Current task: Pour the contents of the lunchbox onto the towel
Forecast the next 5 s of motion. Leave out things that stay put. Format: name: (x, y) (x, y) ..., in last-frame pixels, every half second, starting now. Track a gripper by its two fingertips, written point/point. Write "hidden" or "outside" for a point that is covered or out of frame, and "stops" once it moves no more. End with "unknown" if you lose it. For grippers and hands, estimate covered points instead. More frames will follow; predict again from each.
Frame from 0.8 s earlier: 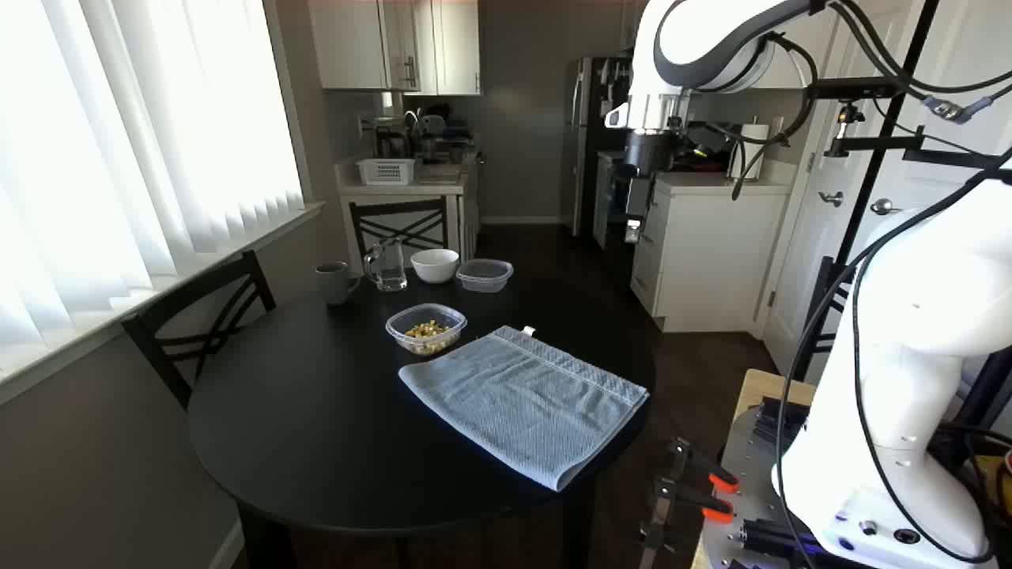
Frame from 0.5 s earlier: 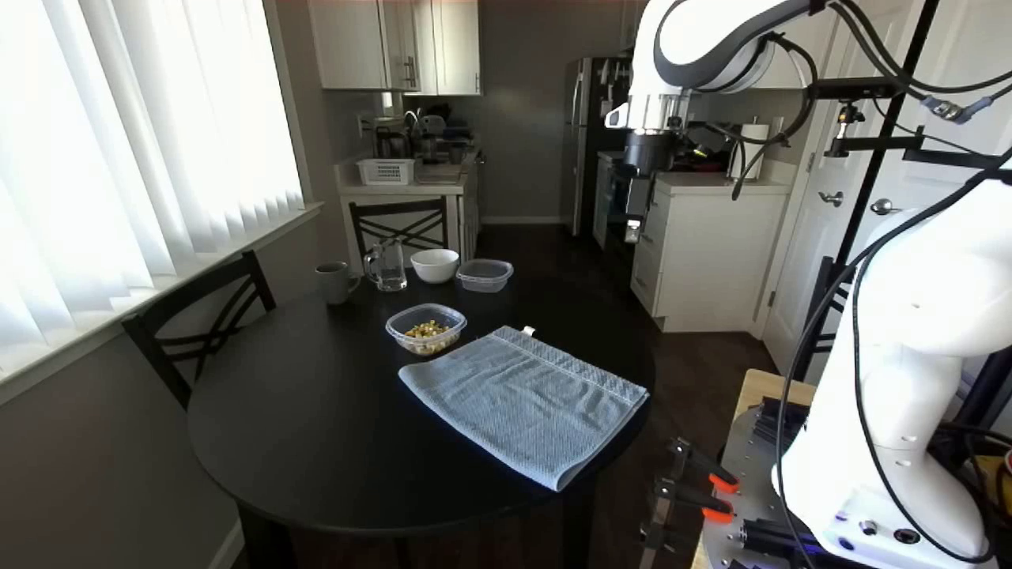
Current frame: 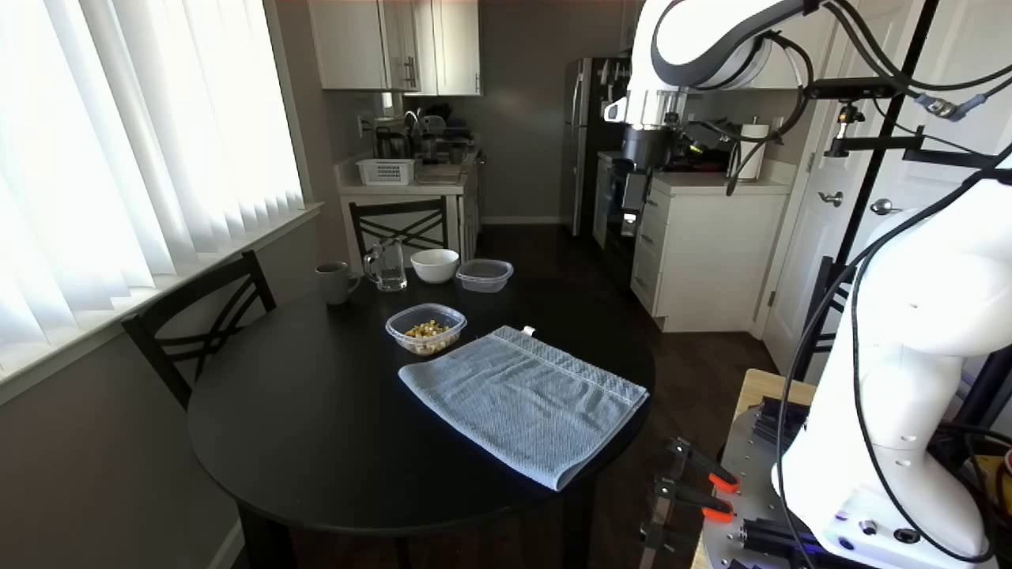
black robot gripper: (626, 236)/(636, 224) (574, 236)/(587, 224) (516, 261)/(531, 249) (469, 289)/(485, 276) (448, 313)/(468, 300) (441, 324)/(467, 319) (440, 326)/(468, 323) (440, 327)/(468, 328) (442, 329)/(463, 329) (445, 330)/(457, 331) (447, 330)/(453, 332)

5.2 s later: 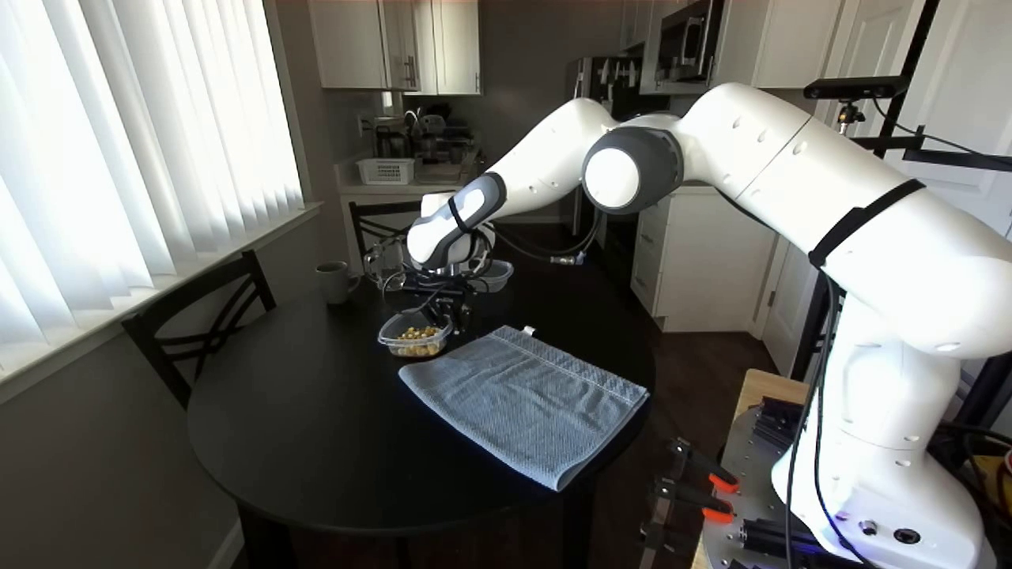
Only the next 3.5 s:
clear plastic lunchbox: (416, 333) (417, 333) (436, 354) (504, 359) (546, 340) (578, 372) (617, 340) (618, 298)
gold-wrapped candies: (417, 340) (420, 340) (440, 365) (504, 380) (539, 371) (559, 415) (574, 422) (571, 423)
black robot gripper: (448, 330)/(452, 332) (449, 325)/(454, 326) (471, 333)/(476, 333) (530, 327)/(535, 326) (558, 303)/(561, 300) (580, 336)/(582, 331) (606, 305)/(606, 300) (598, 268)/(597, 263)

